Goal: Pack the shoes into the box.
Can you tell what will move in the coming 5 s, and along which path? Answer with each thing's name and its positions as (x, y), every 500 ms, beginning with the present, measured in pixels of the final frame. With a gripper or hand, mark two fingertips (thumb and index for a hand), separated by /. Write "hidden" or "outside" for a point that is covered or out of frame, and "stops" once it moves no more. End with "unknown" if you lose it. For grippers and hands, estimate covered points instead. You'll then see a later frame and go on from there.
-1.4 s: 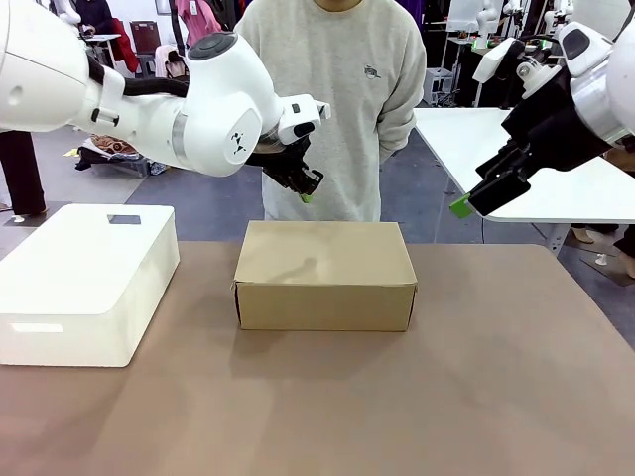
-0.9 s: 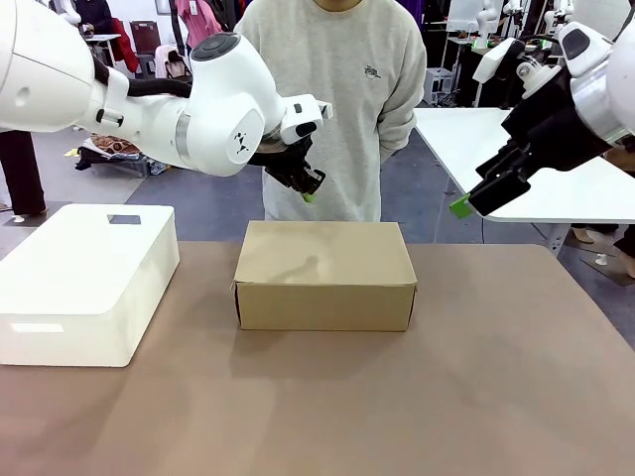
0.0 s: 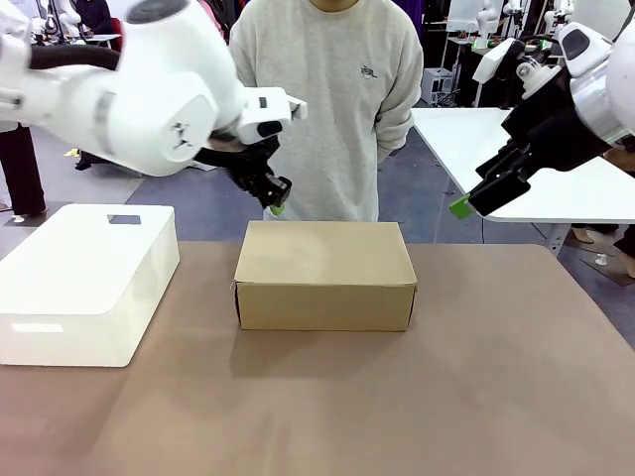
brown cardboard shoe box: (325, 276) (325, 276) (325, 276) (325, 276) (325, 276) (402, 238) (506, 180) (521, 170) stops
hand on the left: outside outside (259, 224)/(250, 237) (254, 227)/(242, 251) (253, 229)/(237, 264) (319, 194)/(318, 239) (465, 162)/(477, 193) (507, 171)/(523, 190) (514, 181)/(531, 195) outside outside
hand on the right: outside outside outside outside (406, 235)/(417, 267) (449, 185)/(461, 211) (487, 130)/(490, 147) (483, 124)/(484, 140) (475, 127)/(477, 144) outside outside
robot's left gripper: (280, 210)/(269, 204) (243, 216)/(216, 196) (202, 209)/(174, 182) stops

